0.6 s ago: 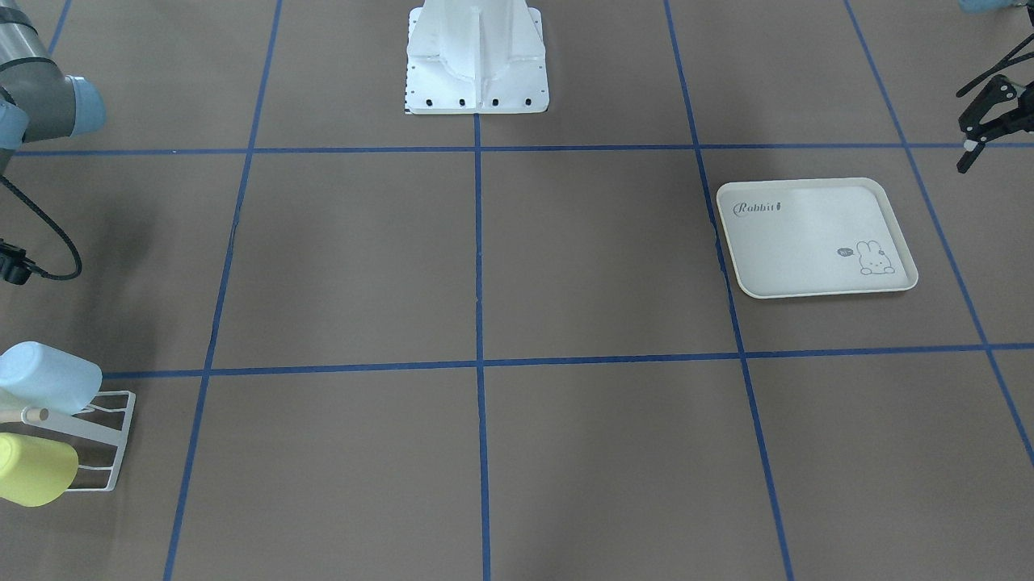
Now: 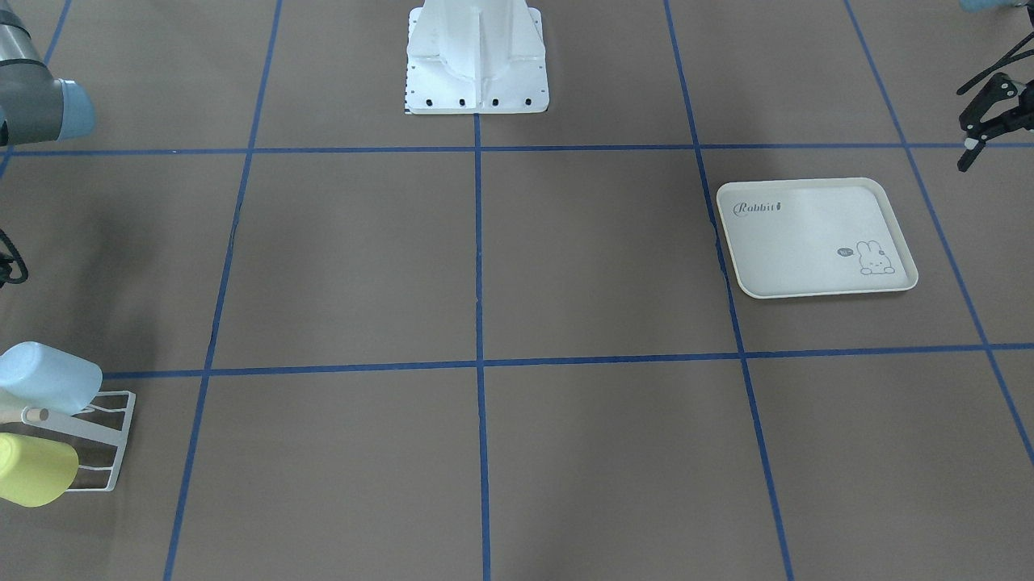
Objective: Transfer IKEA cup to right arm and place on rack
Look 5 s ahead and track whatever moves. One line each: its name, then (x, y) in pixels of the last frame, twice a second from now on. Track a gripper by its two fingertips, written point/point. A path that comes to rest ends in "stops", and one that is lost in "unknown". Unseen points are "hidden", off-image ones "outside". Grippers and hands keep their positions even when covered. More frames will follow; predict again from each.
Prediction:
robot's left gripper: outside/(965, 170) outside/(965, 170) outside/(966, 170) outside/(968, 170) outside/(978, 175) outside/(1014, 173) outside outside outside outside outside

